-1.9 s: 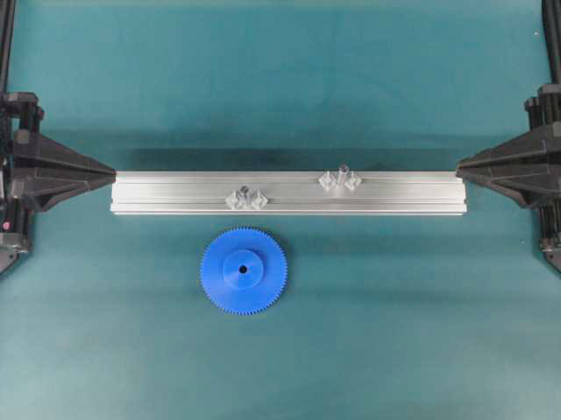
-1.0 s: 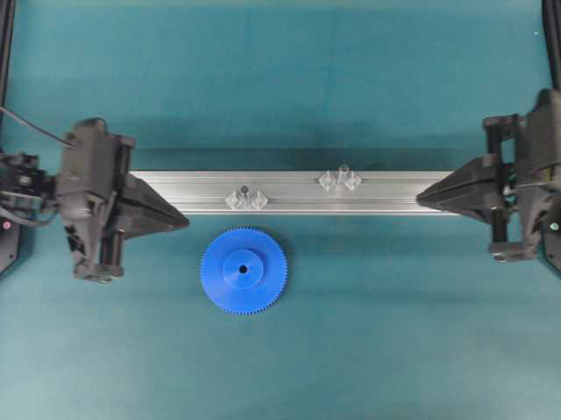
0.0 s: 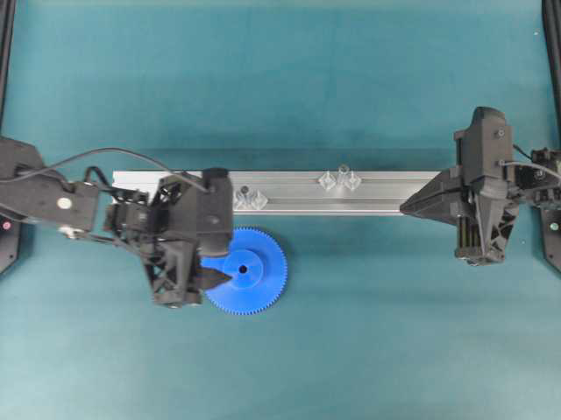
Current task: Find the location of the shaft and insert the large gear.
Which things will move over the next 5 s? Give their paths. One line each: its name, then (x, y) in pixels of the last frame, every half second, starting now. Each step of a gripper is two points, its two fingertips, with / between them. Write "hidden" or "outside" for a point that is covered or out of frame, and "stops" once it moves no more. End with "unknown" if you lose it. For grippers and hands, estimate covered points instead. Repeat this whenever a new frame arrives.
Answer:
large blue gear: (244, 270) (244, 270) (244, 270) (244, 270) (244, 270) (244, 270) (244, 270) (244, 270) (239, 270) (243, 271) (286, 246)
robot's left gripper: (243, 228)/(240, 284) (253, 238)/(252, 295) (253, 243)/(253, 299) (256, 244)/(257, 299) (257, 245)/(258, 300) (249, 248)/(250, 302) (234, 245)/(234, 299) (236, 246)/(236, 299) (244, 251)/(242, 293) (264, 251)/(261, 295) (304, 215)/(298, 263)
robot's right gripper: (407, 203)/(407, 202) (408, 202)/(408, 201) (410, 201)/(410, 200) (416, 200)/(416, 199) (422, 199)/(422, 198) (428, 198)/(428, 197) (434, 197)/(434, 196) (434, 197)/(434, 196) (435, 196)/(435, 195) (437, 197)/(437, 196) (443, 195)/(443, 194)

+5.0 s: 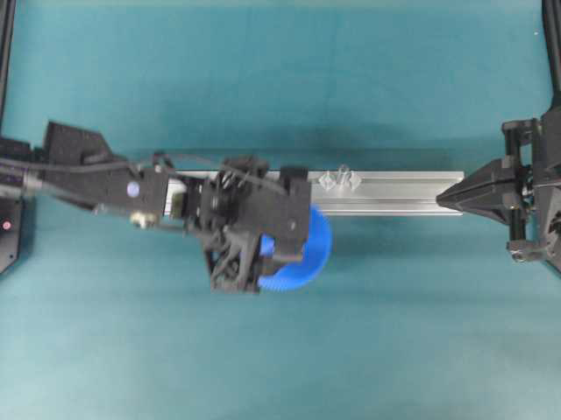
large blue gear: (287, 246) (327, 194) (345, 176) (349, 175) (349, 169) (349, 168) (350, 174) (351, 172) (349, 170) (346, 168) (341, 177)
robot's left gripper: (304, 214)/(298, 262) (342, 170)/(337, 219) (361, 153)/(357, 201) (367, 154)/(363, 201) (368, 141)/(365, 188) (364, 144)/(366, 189) (361, 158)/(363, 203) (353, 141)/(357, 185) (343, 141)/(349, 184) (346, 147)/(351, 191) (348, 144)/(358, 194)
robot's right gripper: (443, 195)/(443, 194) (451, 192)/(451, 191) (464, 186)/(464, 185) (468, 180)/(468, 179) stops

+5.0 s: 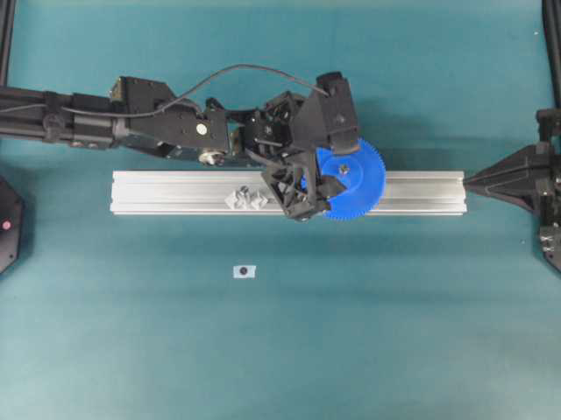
robot's left gripper: (349, 143)/(358, 194) (349, 148)/(359, 198) (344, 149)/(354, 199) (340, 141)/(349, 194) (325, 147)/(332, 202) (305, 142)/(311, 199) (277, 140)/(283, 198) (255, 142)/(259, 201) (231, 144)/(234, 205) (219, 147)/(220, 209) (216, 148)/(216, 209)

